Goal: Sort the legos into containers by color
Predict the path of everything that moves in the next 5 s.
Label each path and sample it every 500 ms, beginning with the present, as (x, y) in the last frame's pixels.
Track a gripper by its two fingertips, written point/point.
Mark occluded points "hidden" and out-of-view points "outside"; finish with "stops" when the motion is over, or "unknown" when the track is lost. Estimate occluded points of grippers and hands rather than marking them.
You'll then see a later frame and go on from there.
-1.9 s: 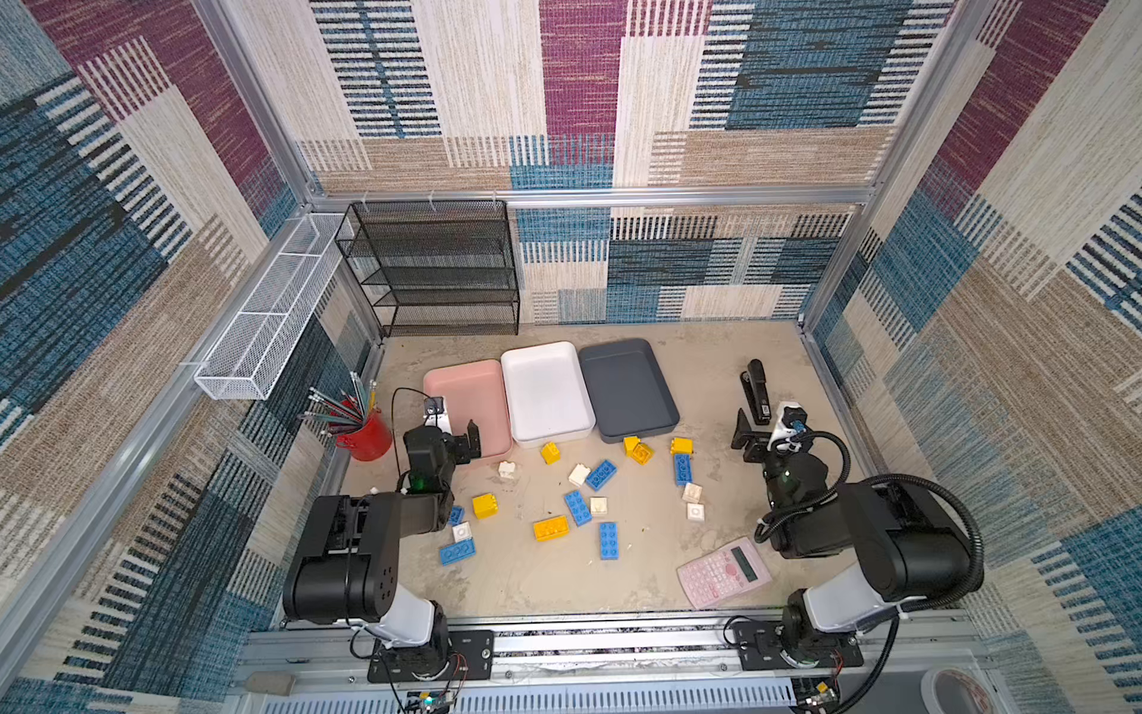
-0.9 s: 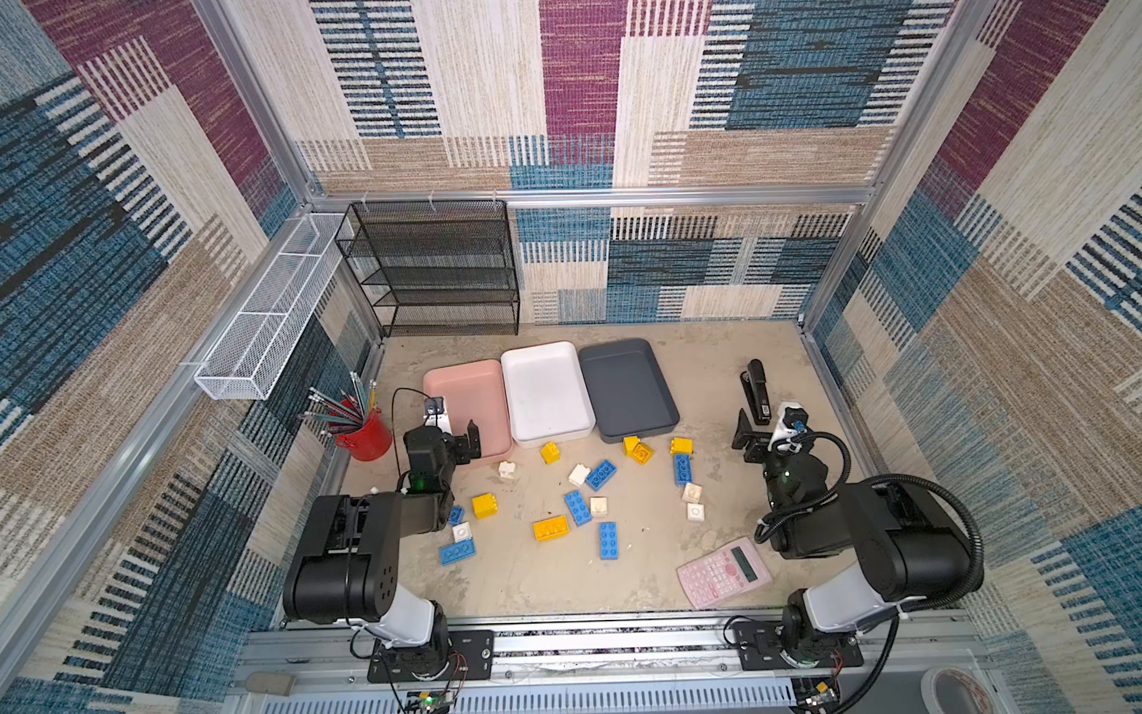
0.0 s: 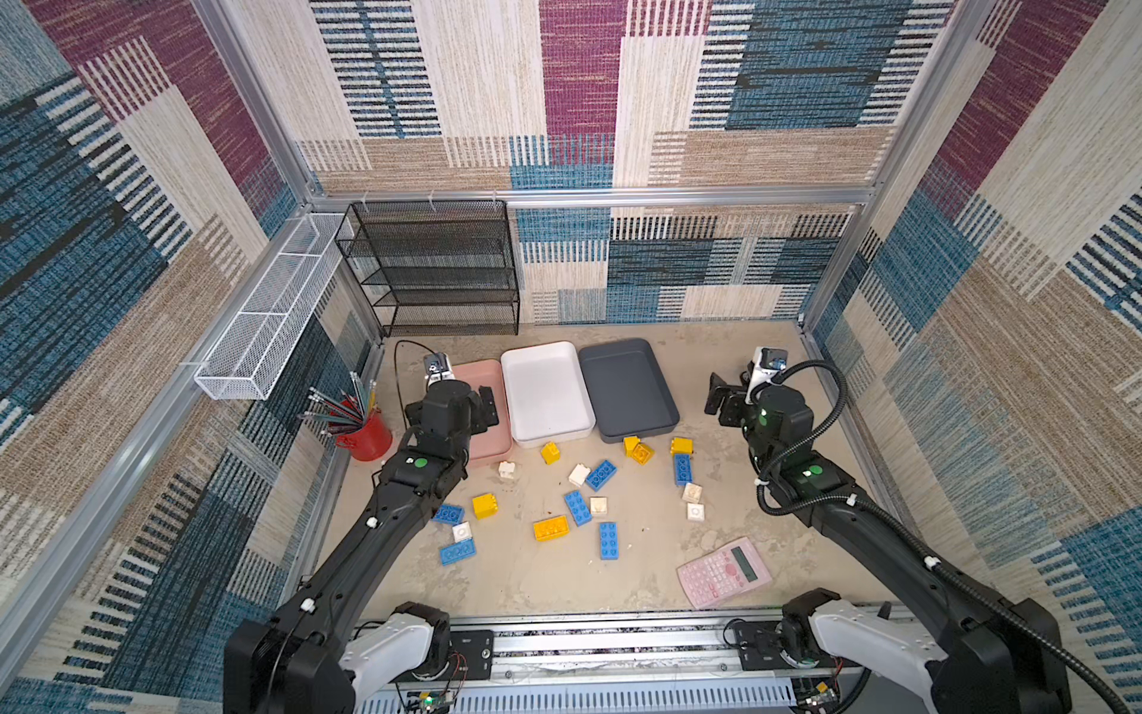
blue lego brick: (608, 539) hidden hidden hidden hidden hidden (626, 425) hidden (616, 411) stops
left gripper: (444, 391)/(489, 387) (449, 421)/(494, 419) (455, 451)/(499, 451) (459, 475)/(503, 477) (461, 475)/(505, 477) (462, 475)/(507, 477) (469, 475)/(512, 478) (484, 471)/(525, 477) (500, 476)/(539, 483) (521, 486)/(558, 490) (543, 499)/(578, 499)
right gripper: (712, 373)/(757, 373) (669, 433)/(709, 433) (627, 493)/(662, 493) (593, 539)/(624, 539) (597, 527)/(624, 527) (601, 516)/(623, 516) (621, 432)/(642, 428) (626, 396)/(646, 393) (620, 392)/(652, 388) (636, 406)/(671, 405) (657, 426)/(694, 427)

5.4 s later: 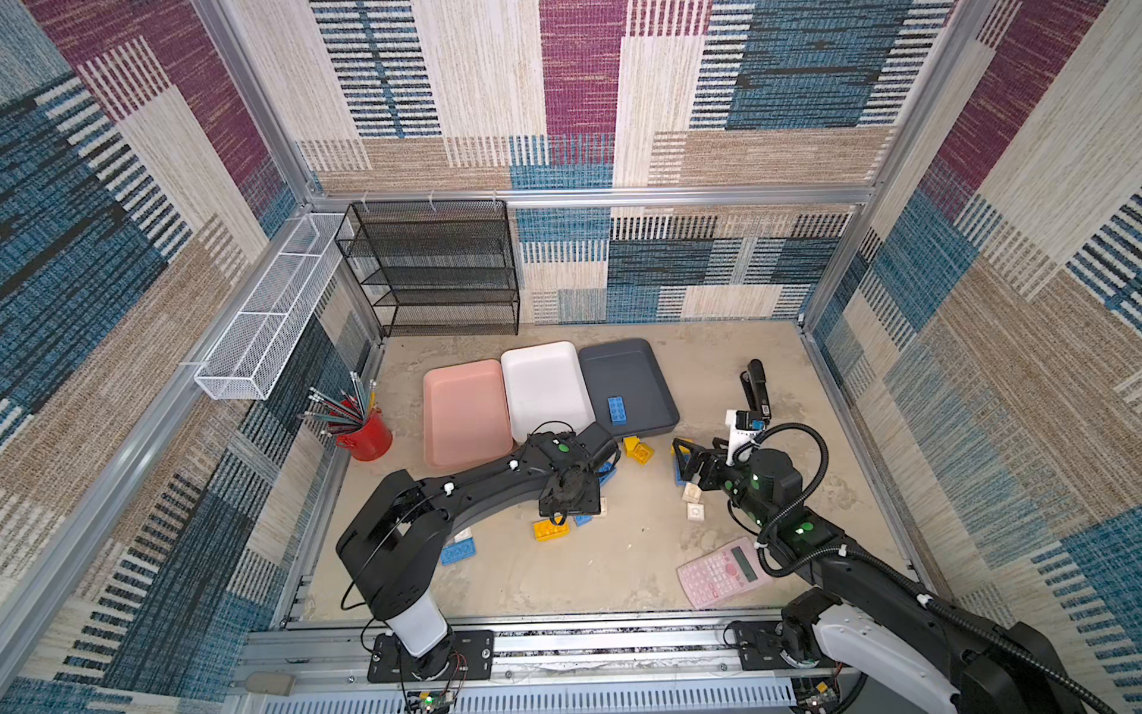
blue lego brick: (576, 507) (576, 506) (575, 505) hidden hidden (601, 389) (606, 395) (601, 402) stops
left gripper: (560, 509)/(594, 505) (562, 509)/(590, 504) (563, 509)/(587, 504) (567, 489)/(589, 486) (575, 423)/(596, 419) (588, 392)/(609, 390) (593, 391)/(616, 388) (587, 383)/(620, 379) (563, 397)/(600, 396) (536, 419)/(573, 419) (512, 441)/(550, 444)
right gripper: (674, 441)/(712, 444) (675, 440)/(713, 444) (676, 439)/(715, 443) (674, 439)/(714, 443) (673, 446)/(712, 448) (670, 457)/(708, 458) (668, 460)/(705, 462) (672, 461)/(708, 462) (672, 462)/(706, 463) stops

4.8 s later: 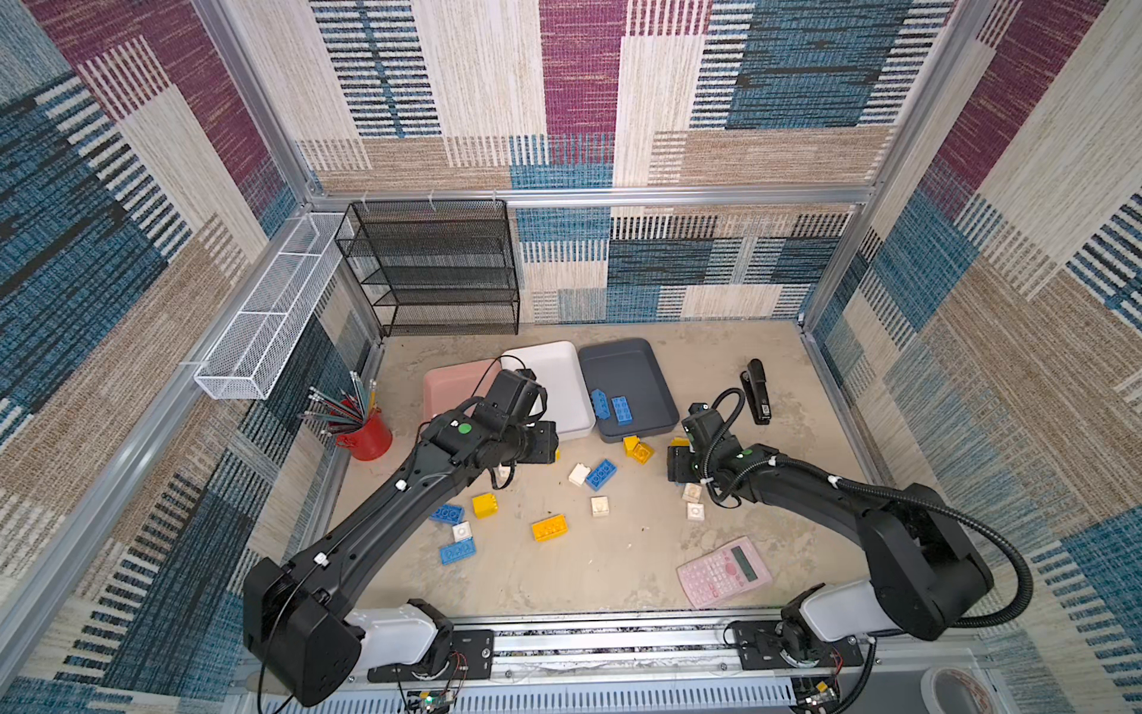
left gripper: (519, 432)/(557, 434) (501, 453)/(541, 459) (501, 452)/(541, 457) (500, 453)/(539, 459) (503, 455)/(542, 461) (507, 455)/(546, 462) (526, 448)/(560, 462) (550, 444)/(580, 464) (577, 449)/(605, 469) (590, 459)/(617, 476) (592, 463)/(616, 479)
right gripper: (669, 464)/(701, 464) (671, 469)/(692, 468) (666, 469)/(687, 468) (649, 437)/(671, 436) (632, 400)/(653, 396) (626, 391)/(648, 387) (634, 392)/(663, 388) (646, 405)/(682, 401) (667, 432)/(707, 426) (686, 446)/(726, 443) (689, 448)/(730, 446)

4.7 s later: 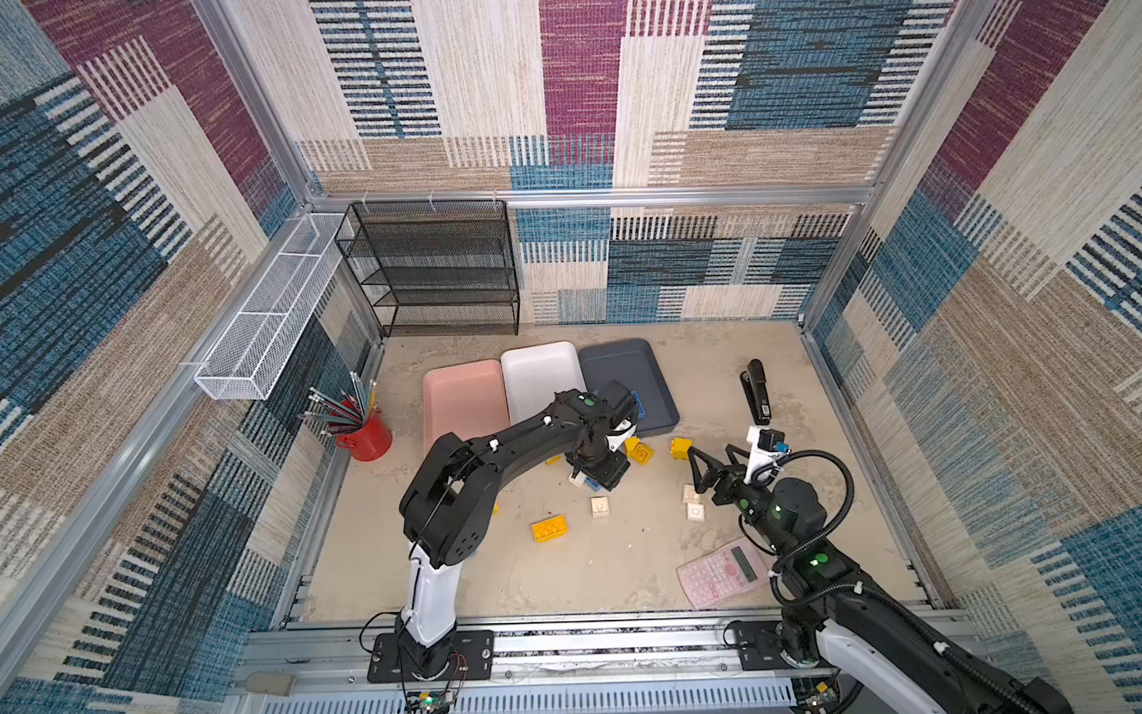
blue lego brick: (601, 475) (601, 475) (602, 474) (607, 457) (614, 425) (612, 407) (610, 389) stops
left gripper: (591, 462)/(617, 478) (592, 464)/(616, 480) (595, 464)/(613, 479) (600, 448)/(616, 462) (606, 417)/(623, 429) (603, 403)/(622, 407) (600, 389)/(621, 386) (592, 375)/(626, 371) (565, 370)/(599, 369) (517, 380)/(557, 384) (464, 419)/(503, 425)
right gripper: (689, 448)/(730, 446) (689, 448)/(730, 446) (689, 448)/(730, 446) (689, 448)/(730, 447) (688, 449)/(729, 449) (686, 452)/(726, 452) (683, 455)/(723, 455) (675, 454)/(714, 451) (630, 469)/(665, 457) (566, 486)/(594, 471) (491, 503)/(516, 519)

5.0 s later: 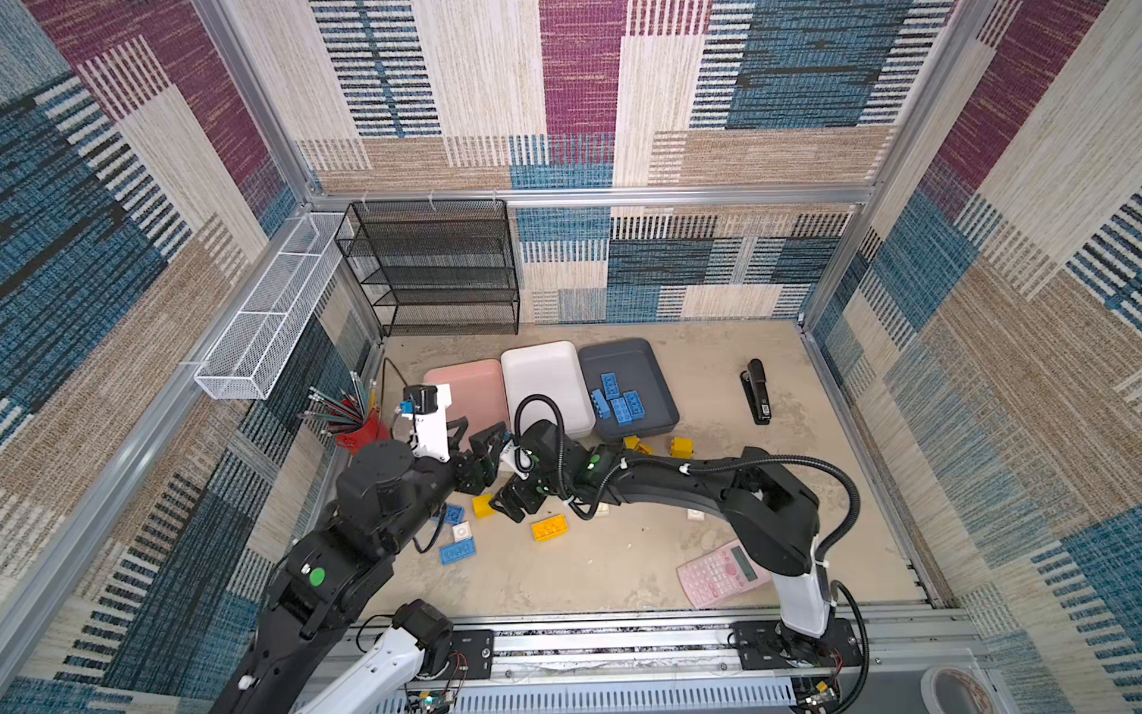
blue lego brick: (446, 514) (446, 514) (446, 514) (446, 514) hidden hidden (573, 421) (619, 396) (639, 384) (651, 400) (651, 401)
left gripper: (464, 419)/(503, 425) (443, 453)/(484, 466) (443, 453)/(484, 466) (443, 453)/(484, 466) (440, 452)/(481, 465) (439, 450)/(478, 462) (448, 444)/(489, 449) (457, 444)/(500, 448) (460, 450)/(501, 453) (459, 480)/(498, 486) (455, 504)/(484, 518)
right gripper: (491, 503)/(516, 519) (446, 505)/(460, 525) (443, 505)/(453, 525) (441, 505)/(448, 525) (442, 498)/(452, 516) (478, 477)/(491, 491) (554, 438)/(570, 433) (616, 407)/(632, 398) (635, 391)/(651, 384) (637, 389)/(664, 380) (636, 395)/(665, 388)

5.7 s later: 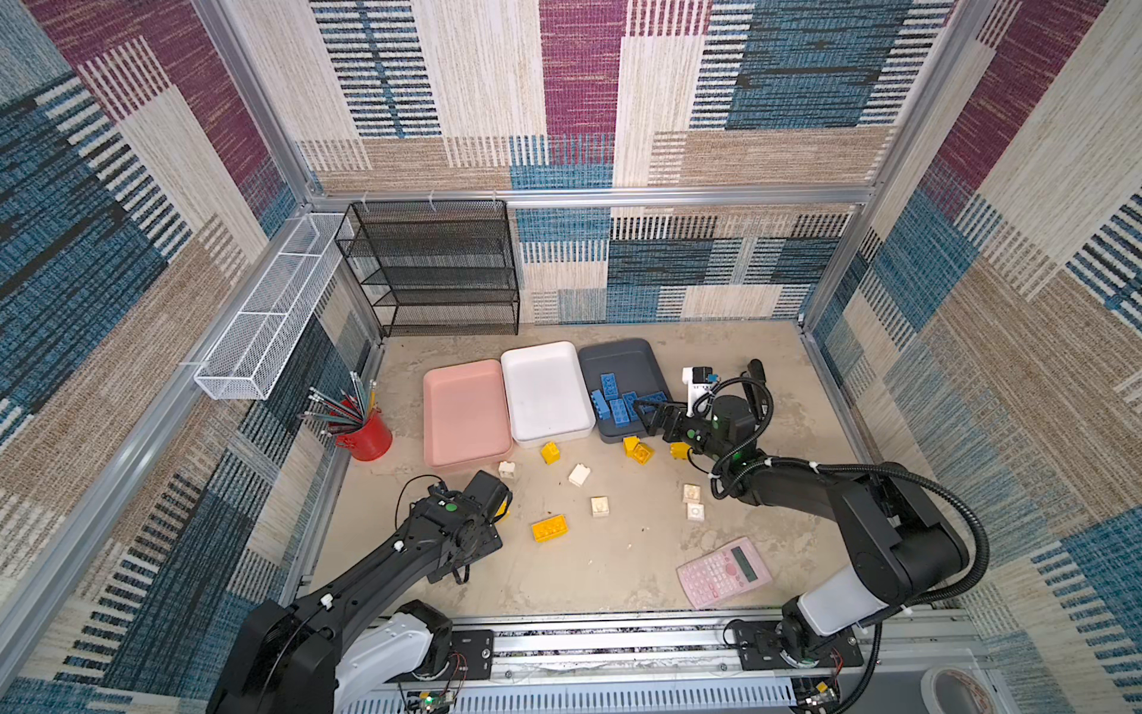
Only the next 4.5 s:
left gripper: (450, 537)/(466, 564) (451, 537)/(468, 562) (455, 535)/(469, 559) (455, 534)/(469, 557) (455, 537)/(468, 559) (462, 533)/(473, 551) (464, 533)/(475, 551) (481, 509)/(493, 525) (517, 462)/(530, 478) (555, 416)/(569, 432)
right gripper: (635, 403)/(667, 400) (635, 403)/(667, 400) (635, 403)/(667, 400) (635, 403)/(667, 400) (635, 403)/(667, 400) (635, 403)/(667, 400) (637, 403)/(669, 400) (641, 406)/(674, 402) (650, 421)/(684, 416) (660, 439)/(694, 434)

